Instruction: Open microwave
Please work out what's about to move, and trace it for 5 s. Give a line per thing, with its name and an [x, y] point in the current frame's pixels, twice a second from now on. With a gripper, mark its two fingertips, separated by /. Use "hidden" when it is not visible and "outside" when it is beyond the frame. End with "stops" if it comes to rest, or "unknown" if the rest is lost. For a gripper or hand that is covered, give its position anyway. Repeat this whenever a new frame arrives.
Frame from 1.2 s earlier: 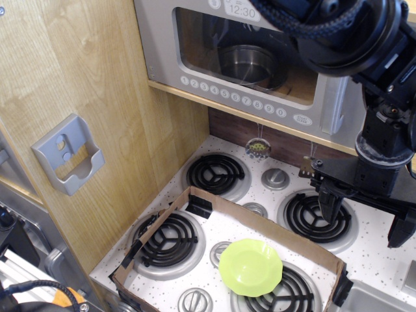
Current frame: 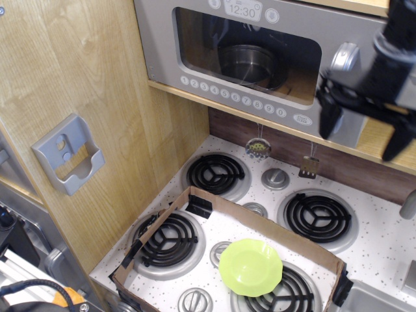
gray microwave door: [252, 60] [252, 60] [252, 60] [252, 60] [248, 65] [246, 69] [244, 70] [243, 72] [243, 72] [239, 75] [225, 85]
black two-finger gripper: [324, 138]/[386, 161] [289, 103]/[339, 125] [291, 91]/[341, 111] [298, 93]/[343, 110] [297, 114]/[329, 125] [320, 145]/[346, 157] [360, 181]/[385, 200] [392, 210]/[415, 234] outside outside [295, 136]/[342, 157]

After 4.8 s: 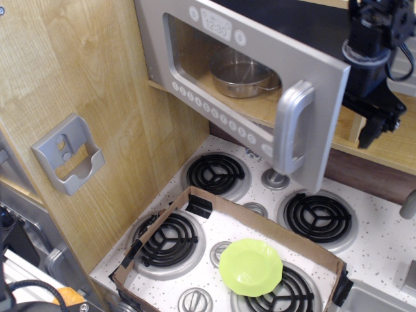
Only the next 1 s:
gray microwave door: [235, 79] [210, 94] [181, 112]
black two-finger gripper: [315, 127]/[362, 148] [264, 150]/[311, 172] [221, 179]/[268, 201]

